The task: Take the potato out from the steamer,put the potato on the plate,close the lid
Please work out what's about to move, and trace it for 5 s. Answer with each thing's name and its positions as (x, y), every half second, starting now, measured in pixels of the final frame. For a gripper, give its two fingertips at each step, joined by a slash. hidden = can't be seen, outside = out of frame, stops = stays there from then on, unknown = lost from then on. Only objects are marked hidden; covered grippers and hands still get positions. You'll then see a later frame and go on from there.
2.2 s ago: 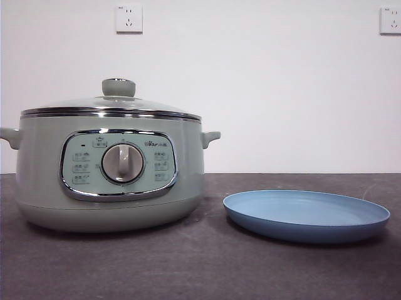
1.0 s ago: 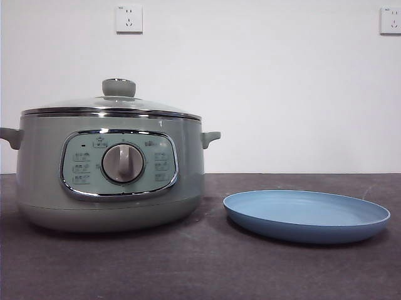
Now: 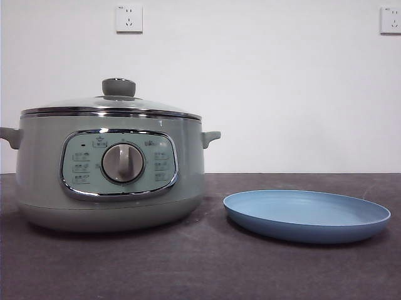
glass steamer lid with knob: (112, 103) (112, 103) (111, 103) (109, 89) (103, 43) hidden hidden hidden hidden hidden hidden
brown potato: hidden hidden hidden hidden hidden hidden hidden hidden (172, 4) hidden (313, 111)
left gripper: outside (94, 35)/(131, 18) (105, 85)/(139, 78) (106, 77)/(136, 78) (102, 20)/(132, 23) outside outside outside outside outside outside
right gripper: outside outside outside outside outside (141, 13)/(189, 28) (101, 90)/(148, 110) (118, 90)/(158, 97) (154, 0)/(191, 2) outside (290, 114)/(329, 101)

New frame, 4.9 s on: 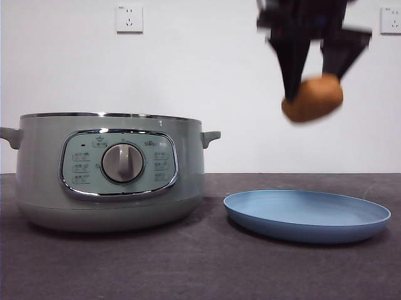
glass steamer lid with knob: hidden hidden hidden hidden (113, 54) (114, 88) (107, 103) stops
brown potato: (313, 99) (312, 201) (321, 203) stops
left gripper: outside outside outside outside (118, 56)/(147, 59) (111, 73)/(141, 75) (103, 93)/(135, 94) (95, 86)/(132, 83) (75, 5)/(112, 0) outside outside
right gripper: (290, 102)/(330, 89) (288, 201)/(329, 191) (285, 156)/(341, 157) (289, 81)/(346, 92) outside outside outside outside outside outside outside

